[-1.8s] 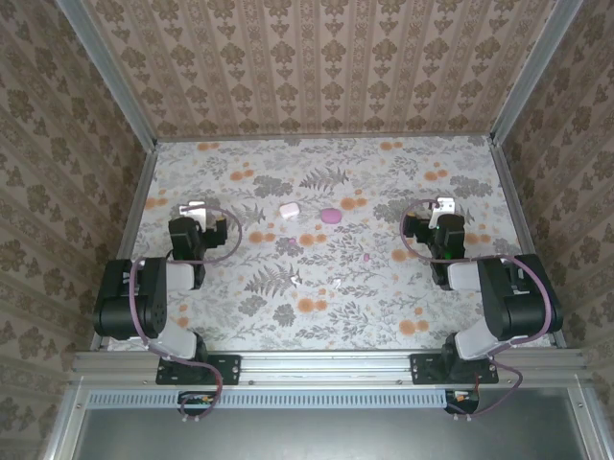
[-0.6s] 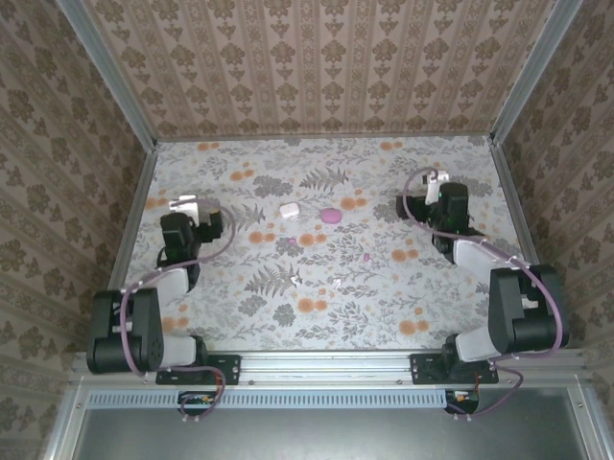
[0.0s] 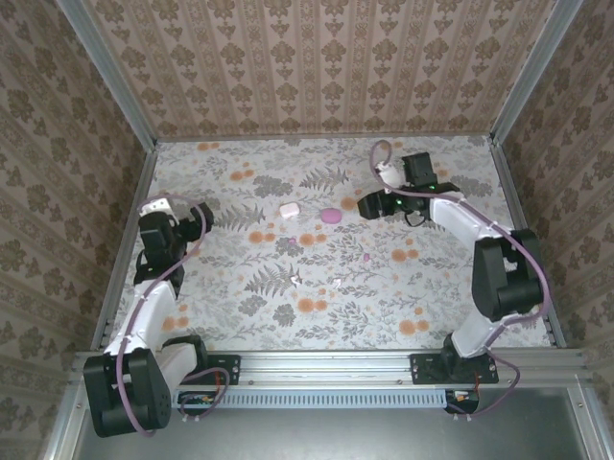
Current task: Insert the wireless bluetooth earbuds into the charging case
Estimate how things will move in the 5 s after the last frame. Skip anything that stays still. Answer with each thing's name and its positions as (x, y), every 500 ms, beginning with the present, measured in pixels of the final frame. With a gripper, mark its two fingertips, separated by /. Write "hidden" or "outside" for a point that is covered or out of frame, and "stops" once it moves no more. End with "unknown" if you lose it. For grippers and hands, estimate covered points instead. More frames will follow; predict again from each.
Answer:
pink earbud charging case: (331, 216) (331, 216) (330, 216) (327, 219) (326, 227) (326, 236) (325, 244) (321, 248) stops
robot's left gripper: (171, 220)/(201, 207) (201, 226)/(228, 215) (197, 224)/(225, 214) (193, 223)/(222, 214) (191, 224)/(221, 214) (192, 225)/(221, 215) (191, 226)/(220, 216) (188, 226)/(218, 216) (188, 227)/(218, 217) stops
robot's right gripper: (359, 207)/(377, 200) (339, 225)/(346, 210) (336, 226)/(338, 210) (332, 231)/(333, 214) (328, 235)/(329, 218) (335, 257)/(335, 238) (336, 260)/(337, 243) (330, 273)/(331, 256) (310, 266)/(310, 247) (327, 248)/(321, 224) (321, 252)/(314, 231)

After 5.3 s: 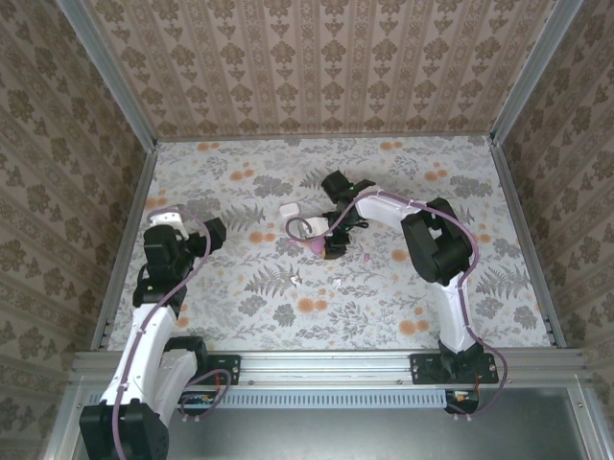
pink earbud charging case: (319, 245) (322, 250) (319, 250) (319, 228) (323, 215) (324, 210) (324, 207) (323, 202) (323, 197) (321, 187) (324, 185)
robot's left gripper: (185, 231)/(216, 221) (188, 232)/(218, 222) (190, 233)/(220, 223) (221, 229)/(244, 221) (287, 198)/(305, 197) (314, 199)/(328, 200) (319, 200)/(328, 199) (321, 198)/(327, 198) (319, 194)/(324, 192) (313, 184)/(316, 180) (317, 183)/(319, 179)
robot's right gripper: (323, 256)/(317, 237) (330, 264)/(325, 246) (326, 260)/(323, 246) (322, 236)/(322, 223) (324, 224)/(328, 210) (322, 217)/(327, 202) (322, 215)/(328, 200) (323, 214)/(329, 198) (326, 203)/(342, 180) (335, 209)/(346, 190) (329, 202)/(341, 181)

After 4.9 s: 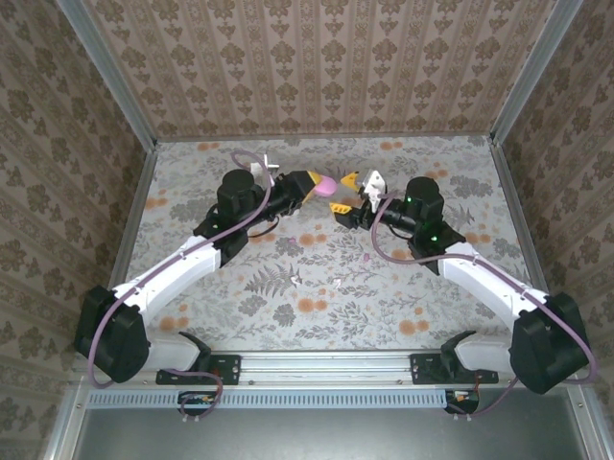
robot's left gripper: (317, 183)/(319, 179) (316, 180)/(319, 176) (317, 181)/(319, 177) (314, 185)/(320, 175) (301, 186)/(314, 200) (311, 195)/(319, 214) (315, 193)/(320, 212) (320, 193)/(324, 209) (322, 192)/(326, 207) stops
robot's right gripper: (329, 204)/(341, 182) (323, 193)/(330, 175) (322, 192)/(327, 178) (324, 190)/(328, 179) (333, 187)/(335, 177) (334, 196)/(334, 184) (333, 202)/(332, 190) (332, 203)/(331, 190) (331, 204)/(330, 191) (331, 204)/(330, 191) (334, 205)/(334, 187)

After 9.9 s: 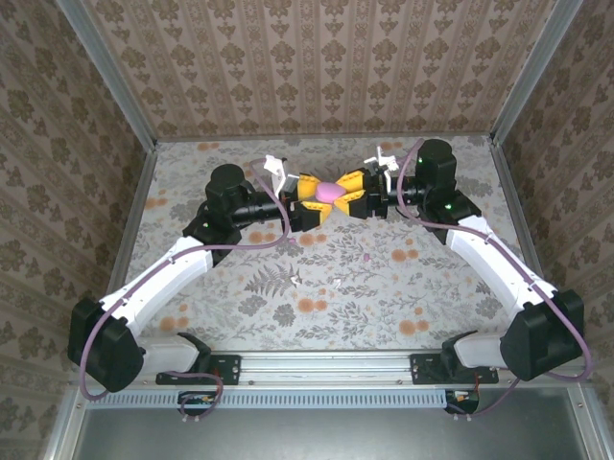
robot's right gripper: (336, 200)/(336, 188) (336, 201)/(336, 190) (335, 199)/(336, 187) (336, 201)/(336, 188) (336, 202)/(336, 189) (336, 206)/(336, 190) (336, 203)/(337, 191) (337, 203)/(337, 192) (337, 205)/(337, 193) (337, 195)/(342, 177) (341, 196)/(348, 184)

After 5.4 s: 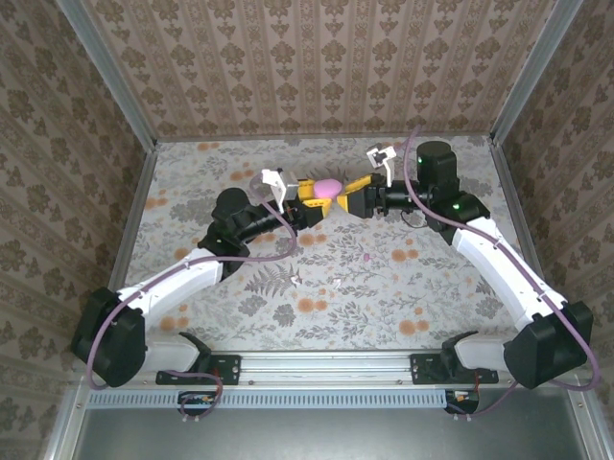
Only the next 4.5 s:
pink earbud charging case: (328, 189) (328, 189) (328, 190) (328, 188) (326, 184) (322, 181) (320, 180) (317, 179) stops
robot's right gripper: (338, 199)/(346, 190) (336, 194)/(344, 185) (337, 200)/(344, 189) (337, 187)/(345, 177) (340, 167)/(351, 167) (342, 171)/(348, 178) (326, 182)/(331, 191) (323, 185)/(325, 189) (323, 183)/(325, 189) (345, 175)/(352, 182)

